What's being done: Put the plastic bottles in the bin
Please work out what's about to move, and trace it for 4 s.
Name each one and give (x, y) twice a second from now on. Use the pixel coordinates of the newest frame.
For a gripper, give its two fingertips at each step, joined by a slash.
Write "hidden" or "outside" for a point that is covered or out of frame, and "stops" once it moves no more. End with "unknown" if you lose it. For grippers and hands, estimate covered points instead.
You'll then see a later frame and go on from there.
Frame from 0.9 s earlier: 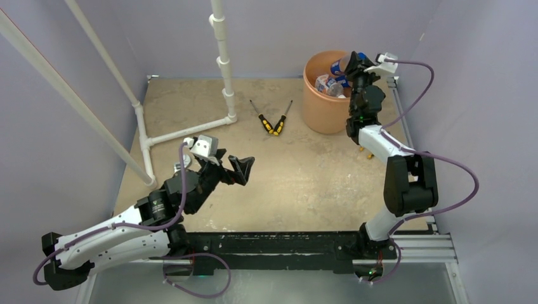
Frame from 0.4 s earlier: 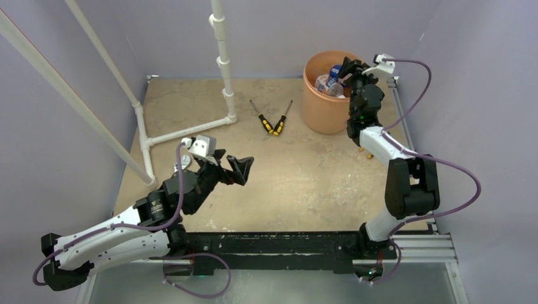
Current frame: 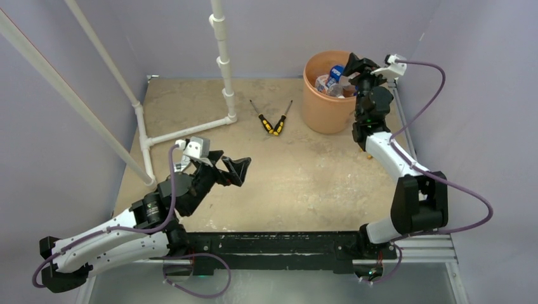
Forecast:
robot's left gripper: (224, 150)/(250, 158) (225, 151)/(250, 159) (224, 153)/(249, 160) (207, 150)/(234, 146) (203, 155)/(233, 151) (170, 153)/(195, 143) (167, 155)/(190, 147) (170, 148)/(194, 142) (171, 148)/(195, 142)
robot's right gripper: (353, 53)/(370, 60) (350, 64)/(367, 71) (359, 51)/(384, 60) (372, 83)/(394, 89) (351, 125)/(369, 133) (344, 142)/(365, 151) (352, 140)/(377, 146) (351, 128)/(375, 134) (352, 127)/(376, 133)

